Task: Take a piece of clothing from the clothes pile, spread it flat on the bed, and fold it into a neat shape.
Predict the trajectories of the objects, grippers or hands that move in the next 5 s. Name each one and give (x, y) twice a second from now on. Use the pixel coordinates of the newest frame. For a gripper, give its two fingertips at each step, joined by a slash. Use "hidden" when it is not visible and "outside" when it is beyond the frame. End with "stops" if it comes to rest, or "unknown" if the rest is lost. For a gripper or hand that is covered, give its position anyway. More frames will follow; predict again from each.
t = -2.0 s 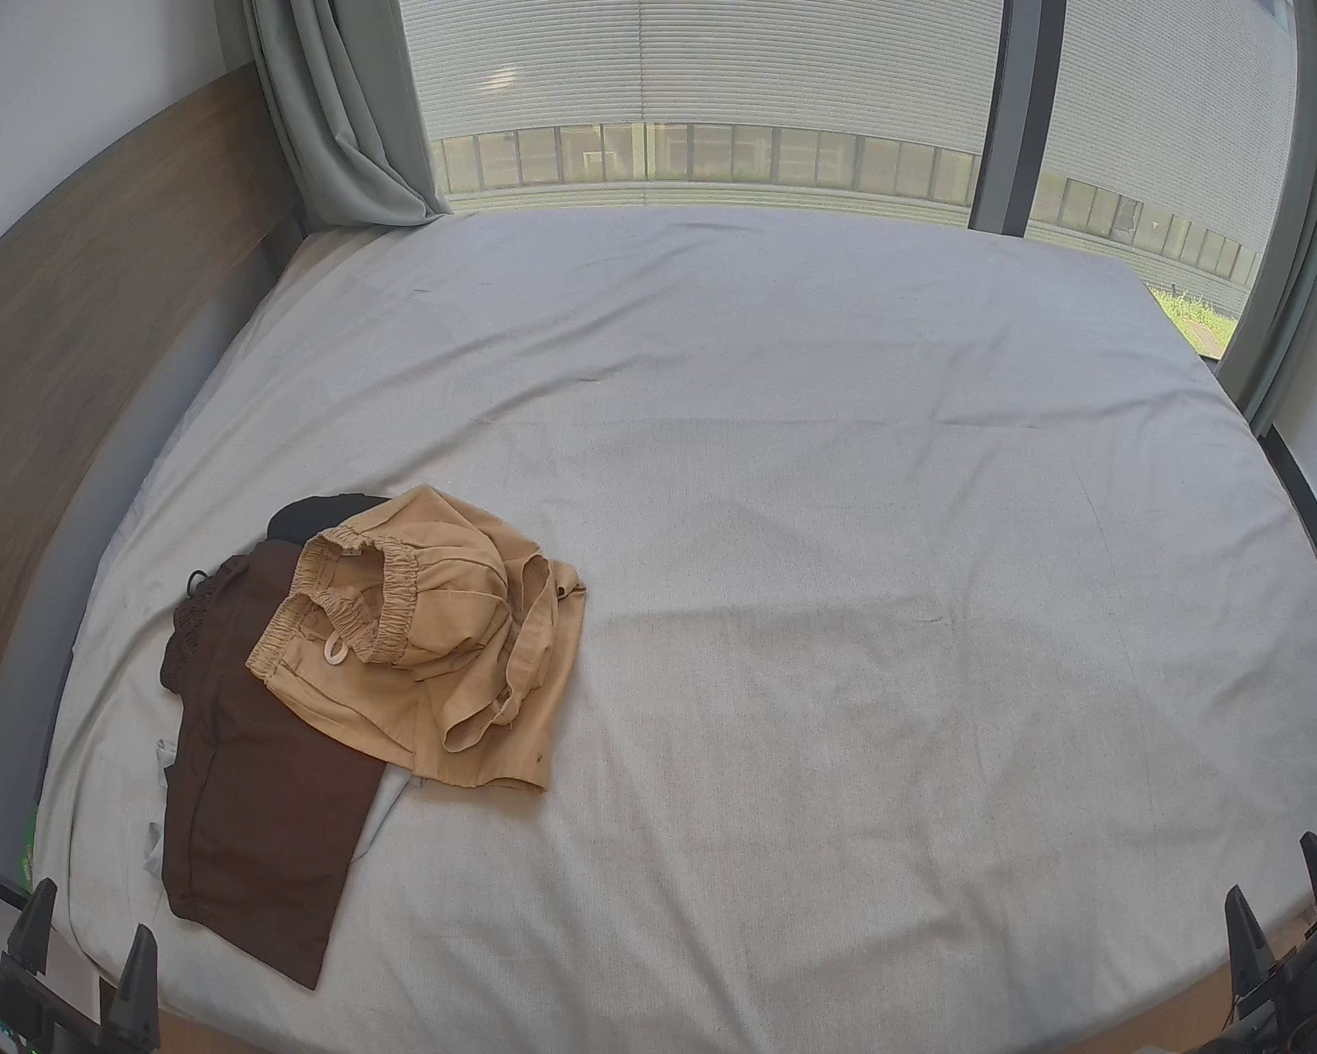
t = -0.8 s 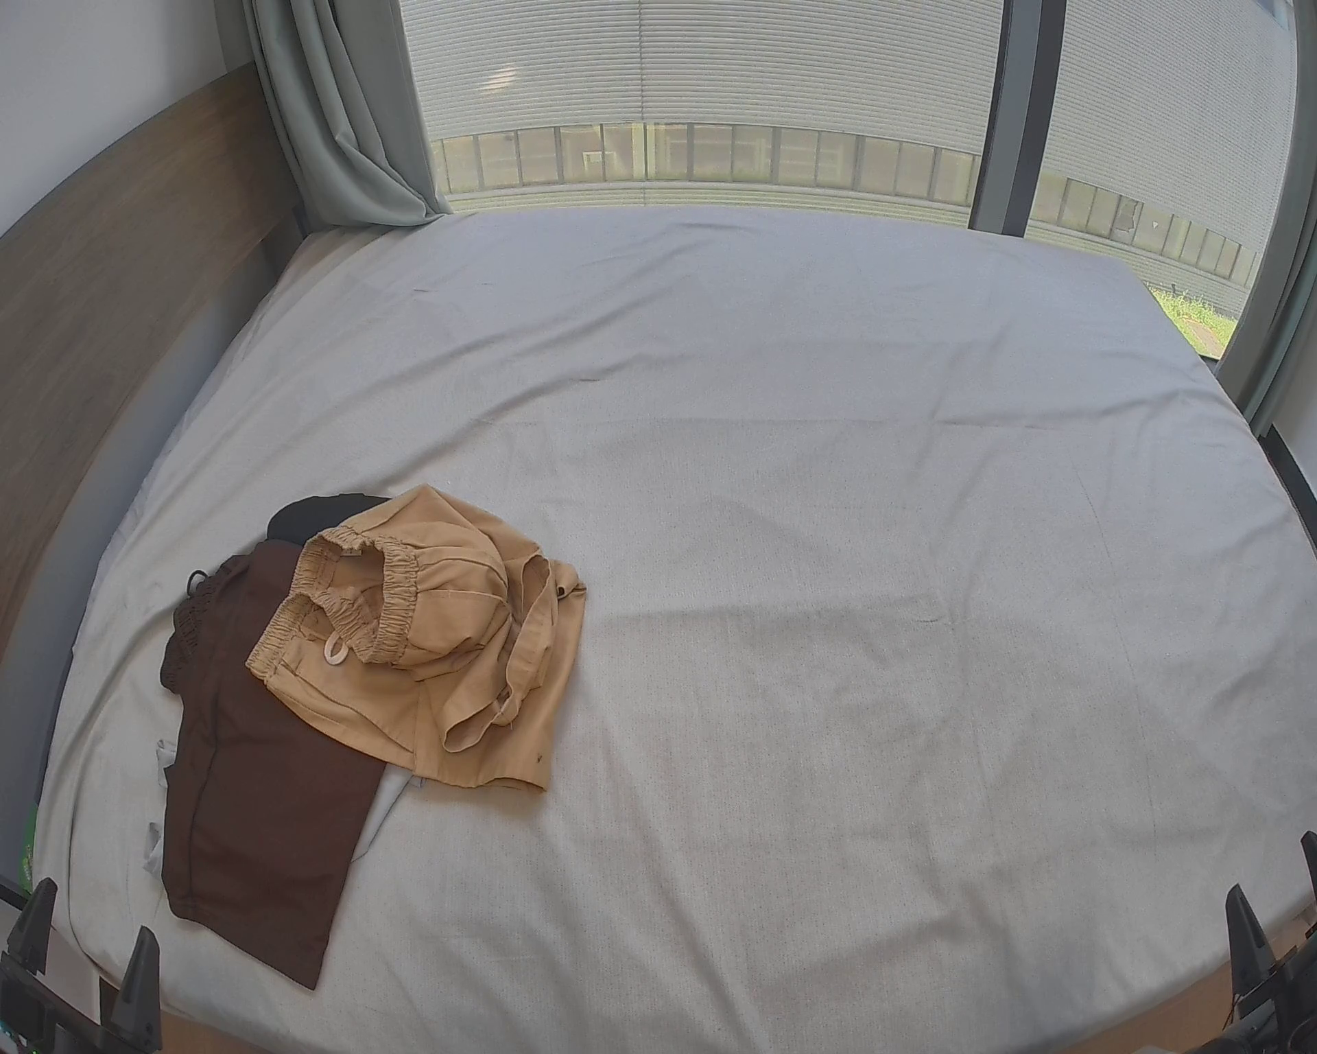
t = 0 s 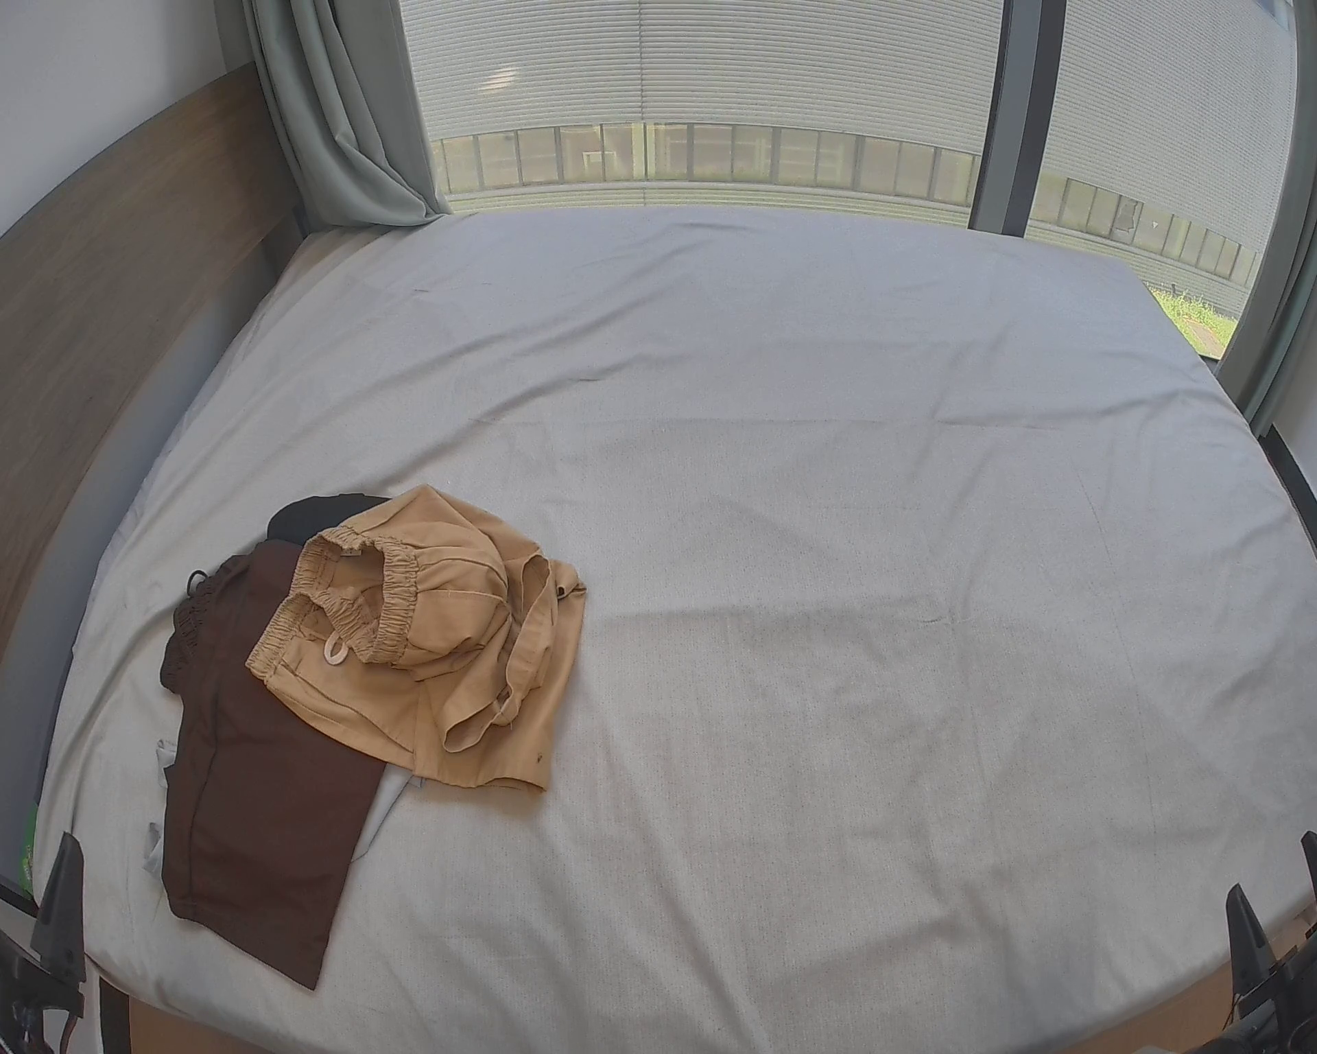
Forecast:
robot's left gripper: outside/(72, 838) (44, 774)/(117, 810) (95, 740)/(158, 743) (153, 697)/(223, 688) (207, 677)/(273, 664) (237, 648)/(298, 627) (276, 621)/(335, 601) (315, 605)/(373, 584) (363, 589)/(421, 569) (411, 586)/(470, 570) (437, 582)/(464, 575)

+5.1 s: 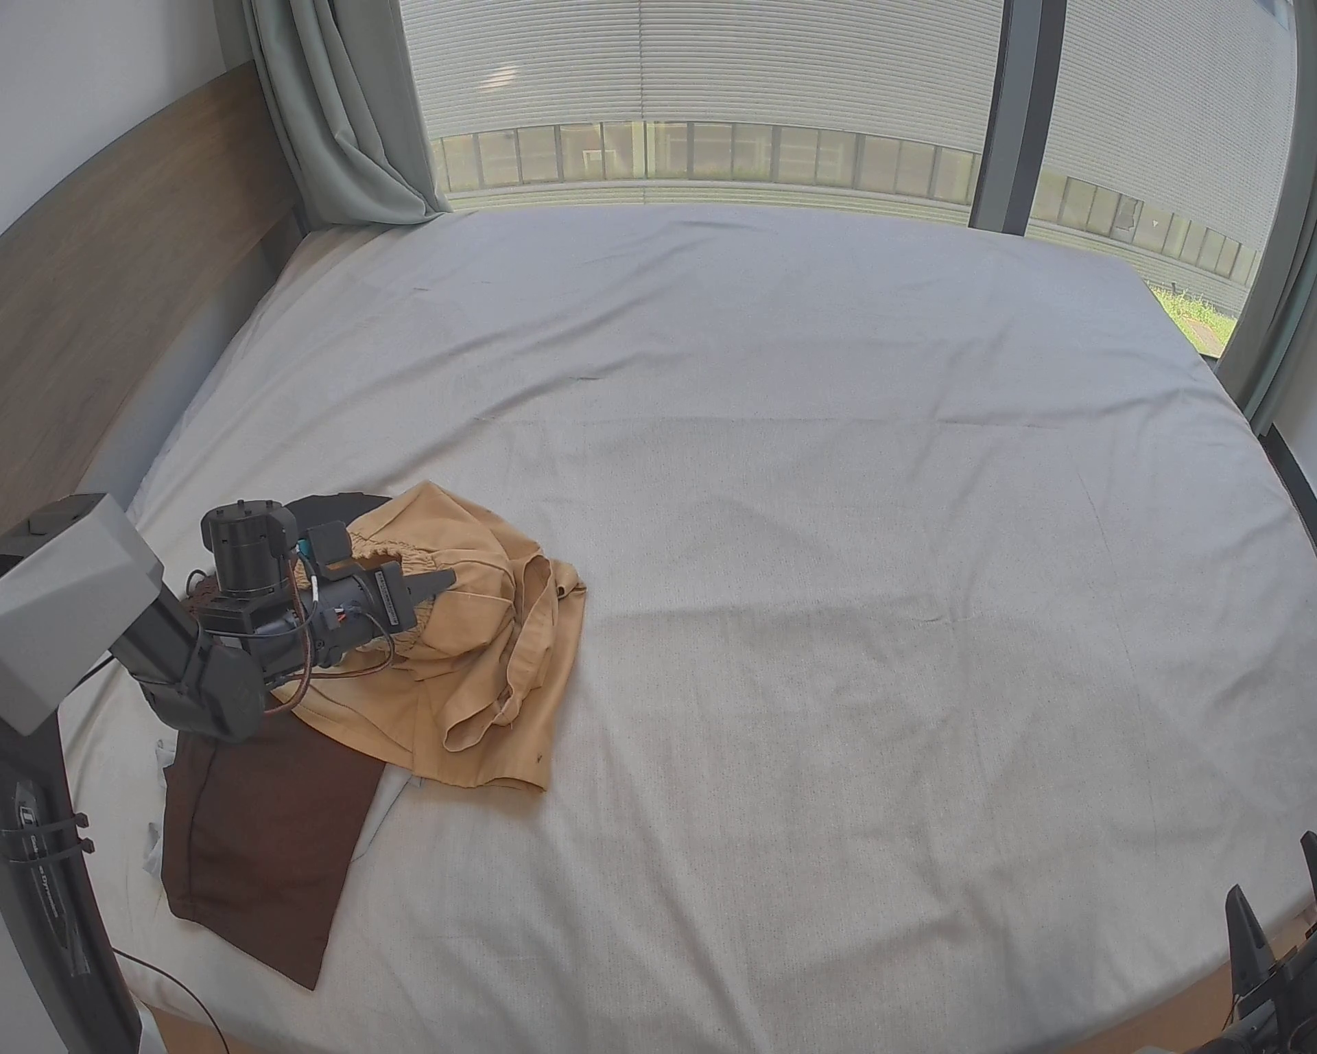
tan drawstring shorts: (436, 638) (436, 639) (435, 640) (434, 640) (435, 641) (440, 644) (456, 641) (485, 637) (557, 645) (654, 673) (736, 698)
robot's left gripper: (446, 580)/(454, 578) (432, 599)/(436, 598) (401, 600)/(404, 600) (386, 600)/(389, 600) (381, 609)/(384, 610) (397, 597)/(400, 595) (418, 523)/(421, 518) (459, 483)/(461, 477) (578, 441)/(581, 435) (728, 431)/(733, 424) (860, 523)/(866, 518)

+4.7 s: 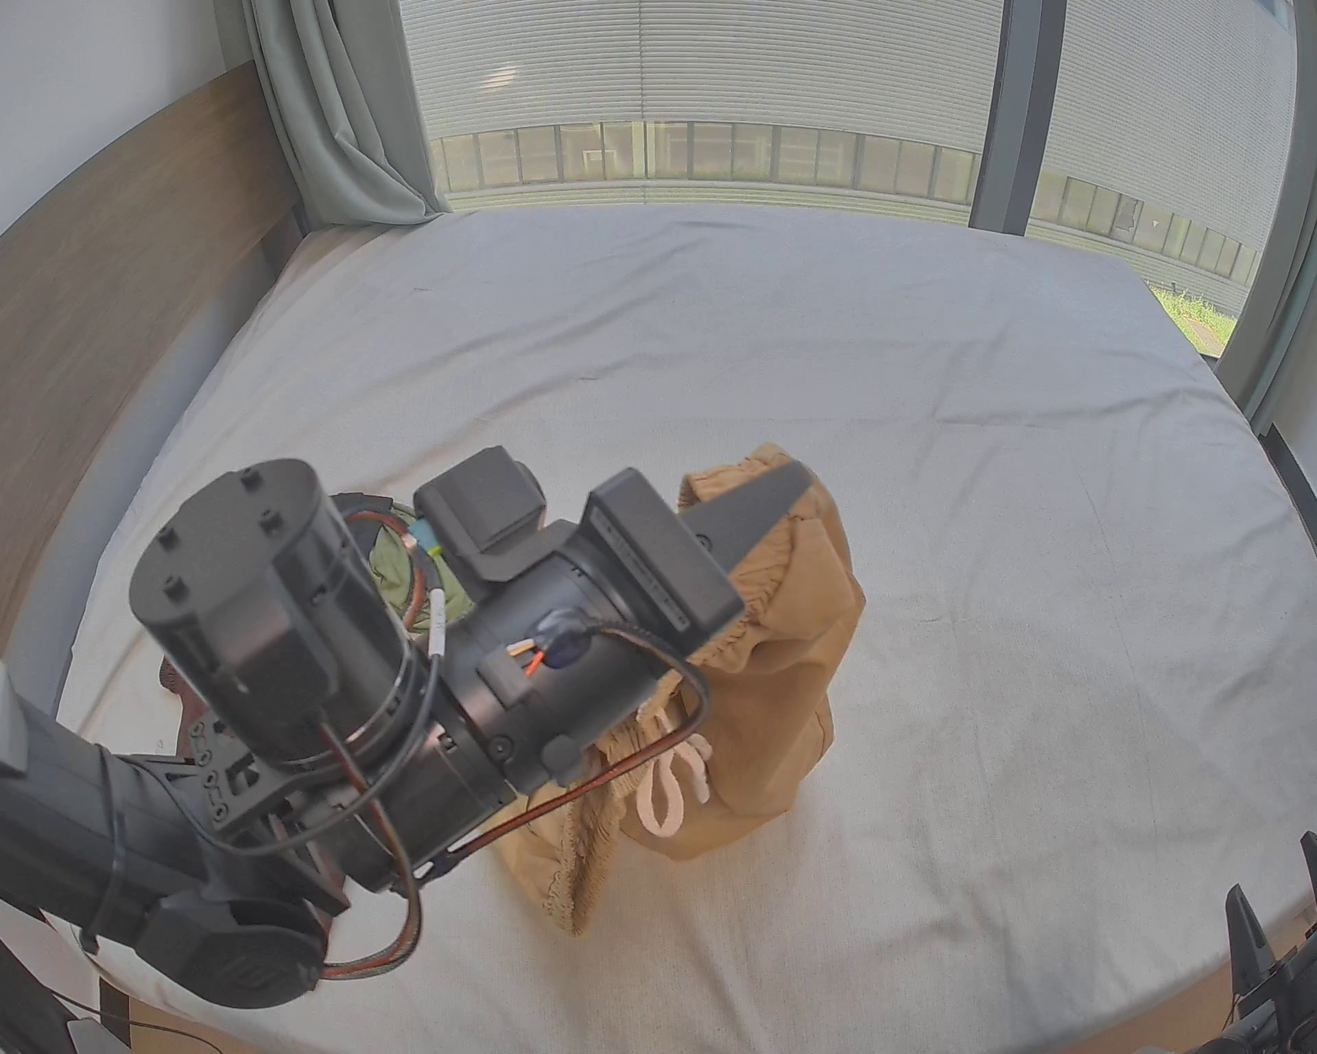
tan drawstring shorts: (694, 688) (764, 704) (834, 721) (812, 729) (766, 734) (738, 750) (719, 751) (710, 752) stops
robot's left gripper: (794, 484)/(799, 478) (896, 558)/(902, 554) (1034, 531)/(1040, 525) (1045, 176)/(1047, 163) (782, 461)/(786, 456) (677, 634)/(681, 633) (570, 613)/(573, 610) (497, 633)/(501, 631) (471, 636)/(475, 634) stops
robot's right gripper: (1236, 886)/(1306, 835) (1236, 886)/(1306, 835) (1236, 886)/(1306, 835) (1236, 886)/(1306, 835) (1236, 886)/(1306, 835) (1236, 886)/(1306, 835) (1236, 886)/(1306, 835) (1236, 887)/(1306, 835) (1235, 887)/(1306, 835) (1235, 888)/(1305, 835) (1260, 864)/outside

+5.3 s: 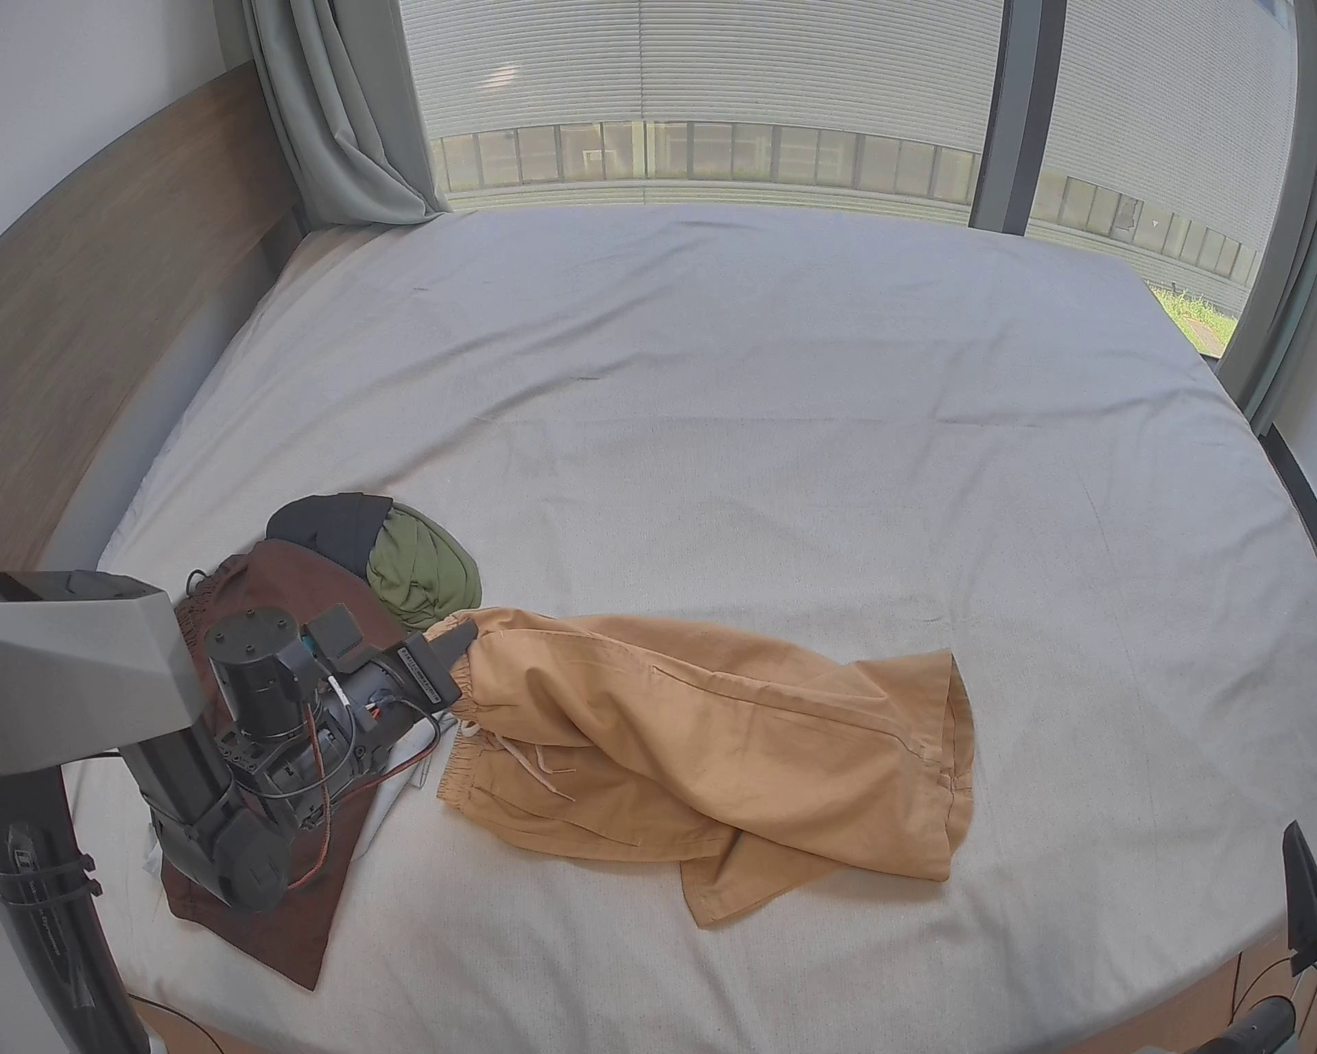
robot's right gripper: (1294, 822)/outside (1253, 785)/(1314, 719) (1188, 783)/(1248, 714) (1126, 757)/(1181, 678) (1070, 741)/(1126, 681) (1029, 727)/(1075, 706) (982, 748)/(1030, 737) (956, 737)/(1002, 739) (920, 705)/(964, 719) (896, 730)/(939, 746) (886, 735)/(930, 749)

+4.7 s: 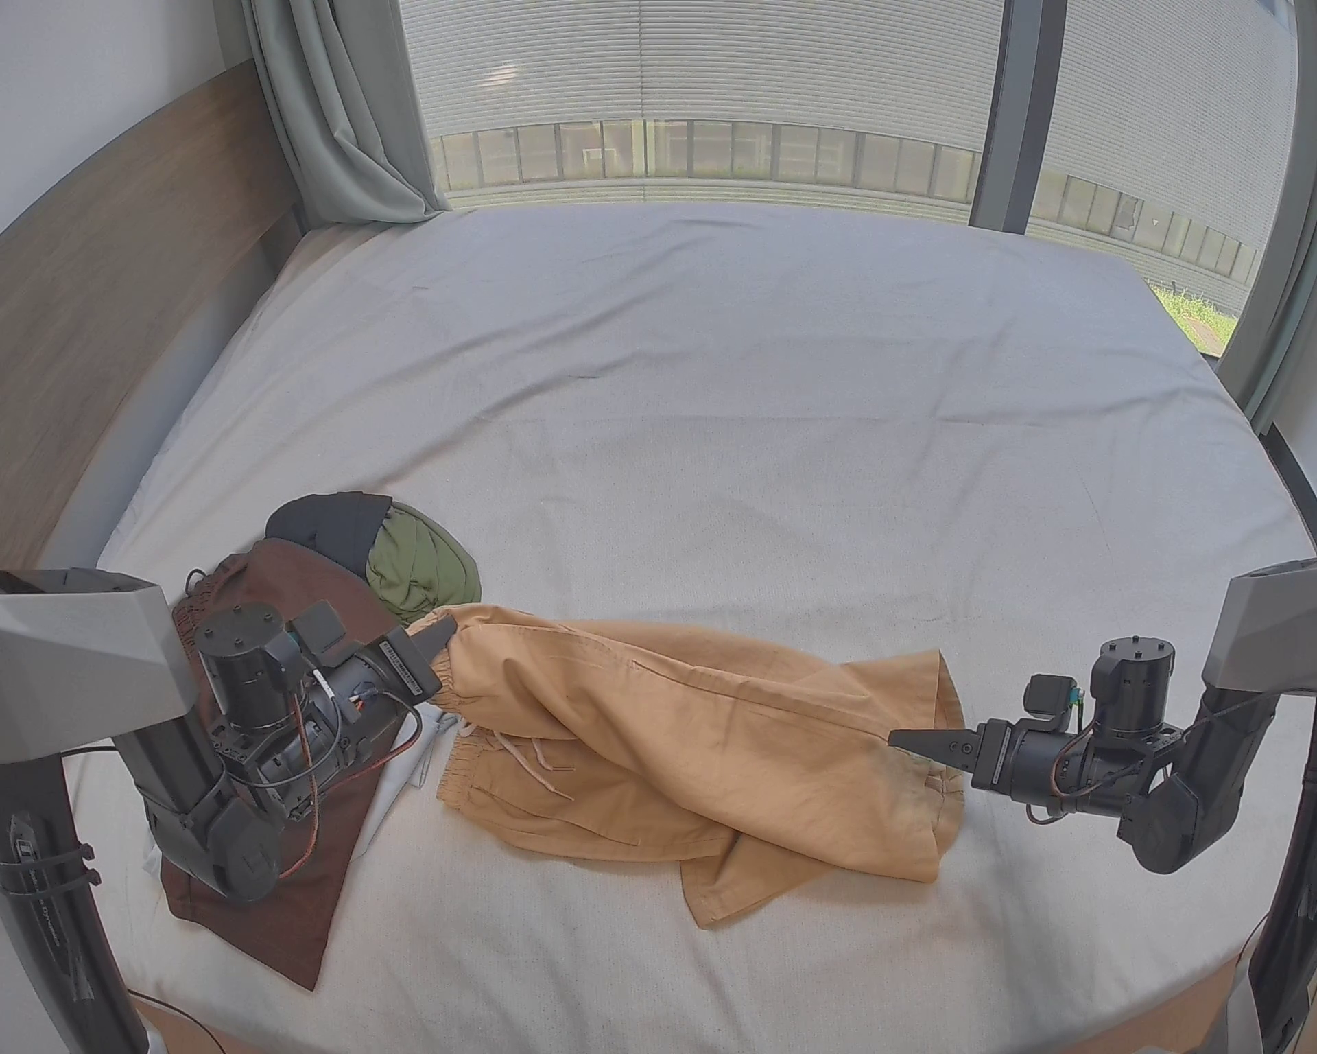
robot's right gripper: (893, 733)/(937, 750) (878, 744)/(923, 758) (863, 750)/(905, 760) (881, 738)/(916, 745) (902, 745)/(904, 745) (933, 741)/(934, 741) (940, 733)/(941, 733) (918, 737)/(935, 738) (875, 750)/(898, 747) (862, 739)/(888, 736) (876, 743)/(877, 743)

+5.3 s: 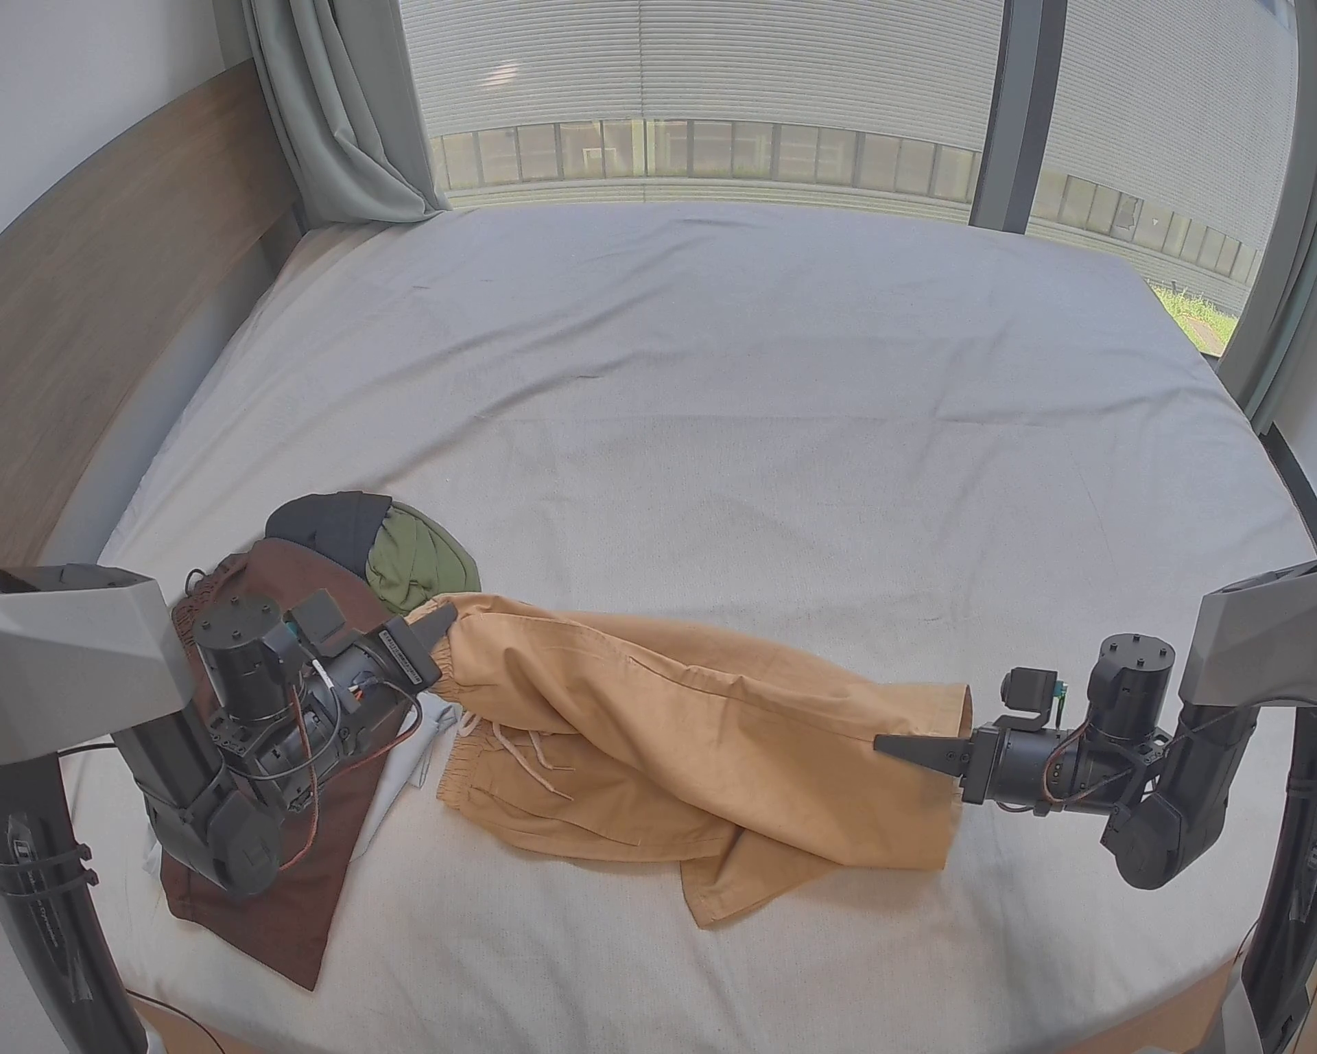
tan drawstring shorts: (696, 747) (685, 741) (658, 727) (654, 714) (652, 704) (654, 700) (660, 691) (665, 680) stops
robot's left gripper: (449, 614)/(452, 612) (429, 609)/(432, 608) (381, 587)/(384, 587) (373, 561)/(376, 560) (377, 550)/(380, 551) (381, 554)/(384, 555) (390, 561)/(393, 563) (387, 555)/(390, 557) (380, 549)/(383, 550) (371, 541)/(374, 543) (369, 541)/(371, 542)
robot's right gripper: (878, 738)/(879, 737) (878, 715)/(879, 714) (867, 662)/(868, 662) (876, 630)/(877, 630) (884, 598)/(885, 597) (896, 580)/(897, 579) (926, 552)/(927, 552) (947, 538)/(948, 538) (961, 527)/(962, 527) (967, 529)/(968, 528) (972, 529)/(973, 528)

